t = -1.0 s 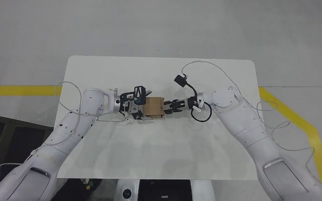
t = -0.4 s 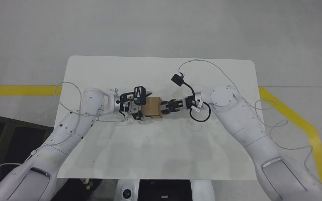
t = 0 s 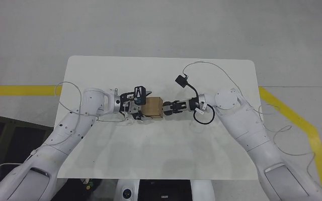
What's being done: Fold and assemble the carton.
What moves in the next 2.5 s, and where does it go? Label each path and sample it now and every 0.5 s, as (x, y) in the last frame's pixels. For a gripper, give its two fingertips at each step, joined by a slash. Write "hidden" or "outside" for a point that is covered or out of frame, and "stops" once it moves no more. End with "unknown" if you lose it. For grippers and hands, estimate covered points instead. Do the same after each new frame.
robot's left gripper: (151, 92)/(151, 122) (150, 92)/(151, 121) (146, 85)/(149, 115) (130, 63)/(141, 89) (117, 47)/(133, 71) (110, 39)/(127, 62)
robot's right gripper: (162, 109)/(162, 109) (161, 109)/(161, 109) (171, 102)/(174, 100) (182, 99)/(187, 84) (200, 83)/(213, 62) (213, 74)/(231, 52)

